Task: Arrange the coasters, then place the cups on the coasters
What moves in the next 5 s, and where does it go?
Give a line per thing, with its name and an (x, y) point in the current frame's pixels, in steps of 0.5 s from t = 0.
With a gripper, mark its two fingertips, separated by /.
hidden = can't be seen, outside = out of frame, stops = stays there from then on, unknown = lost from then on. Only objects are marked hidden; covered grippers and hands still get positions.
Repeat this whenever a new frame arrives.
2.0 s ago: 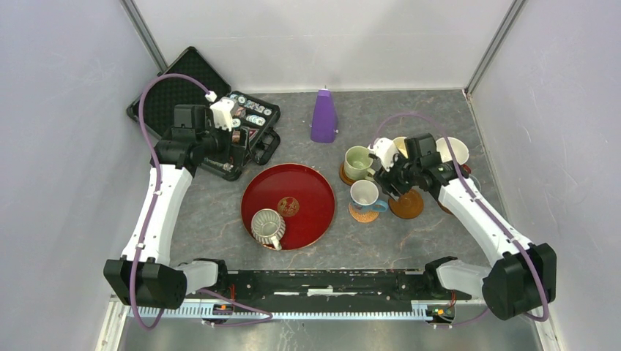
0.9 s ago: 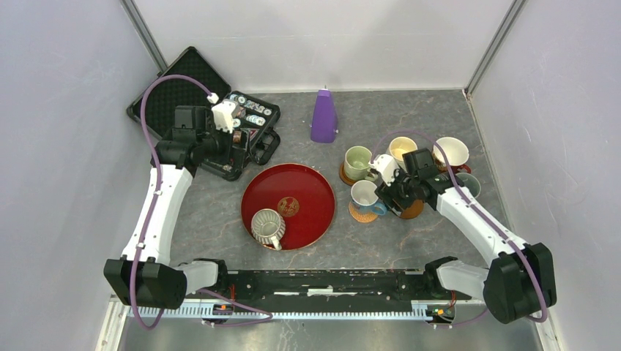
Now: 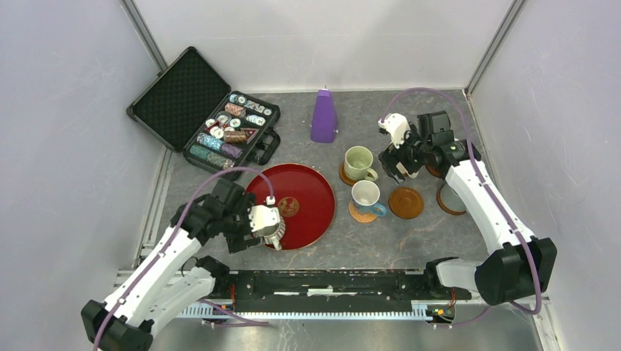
ribbed grey cup: (268, 227) (275, 222) (282, 197) (282, 197) (282, 198) (281, 199) (281, 201) (300, 156) (350, 158) (394, 175) (408, 192)
robot's left gripper: (242, 213)/(248, 242) (261, 200)/(271, 227) (271, 181)/(287, 204) (240, 161)/(264, 174) (215, 159)/(240, 161) (204, 152)/(230, 152) (198, 153)/(226, 152) (201, 150)/(227, 149) (208, 144)/(233, 145) (225, 140)/(250, 144) (225, 138)/(250, 142)
robot's right gripper: (388, 173)/(405, 153) (386, 168)/(403, 148) (376, 155)/(392, 136) (326, 187)/(328, 163) (310, 214)/(307, 192) (303, 210)/(301, 194) (300, 202)/(300, 199) (314, 167)/(315, 163) (372, 172)/(375, 168) (409, 194)/(413, 191) (423, 206)/(426, 203)

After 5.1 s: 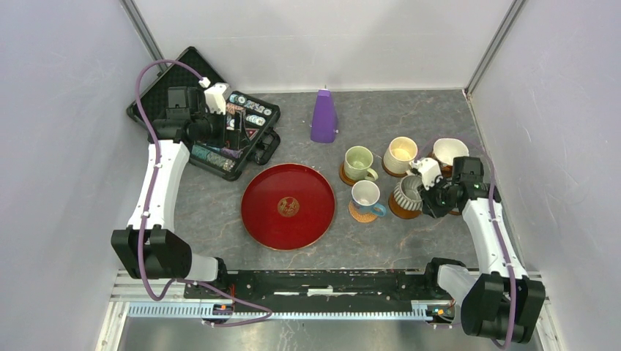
robot's left gripper: (225, 138)/(250, 142) (225, 137)/(250, 142) (225, 137)/(249, 142) (224, 137)/(249, 142) (225, 141)/(249, 147) (250, 175)/(266, 193) (284, 168)/(292, 179) (295, 157)/(301, 166) (295, 150)/(302, 159) (287, 151)/(299, 170) (284, 152)/(295, 170)
robot's right gripper: (422, 209)/(426, 206) (420, 213)/(424, 210) (420, 213)/(423, 209) (418, 218)/(427, 208) (419, 223)/(429, 209) (421, 211)/(437, 189) (420, 193)/(439, 172) (420, 179)/(441, 160) (421, 174)/(442, 155) stops

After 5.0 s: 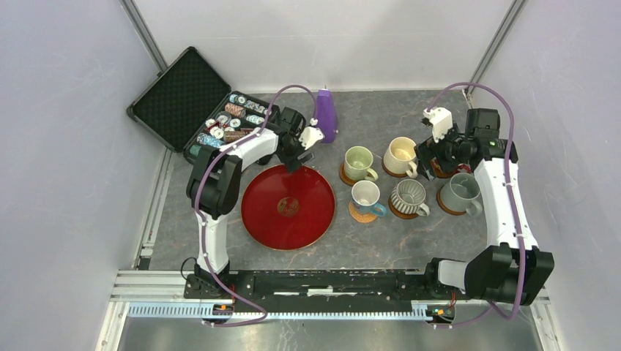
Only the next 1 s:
robot's left gripper: (284, 152)/(295, 170) (287, 142)/(301, 161) (229, 112)/(253, 122)
robot's right gripper: (418, 169)/(440, 153) (416, 160)/(437, 146) (411, 138)/(431, 124)

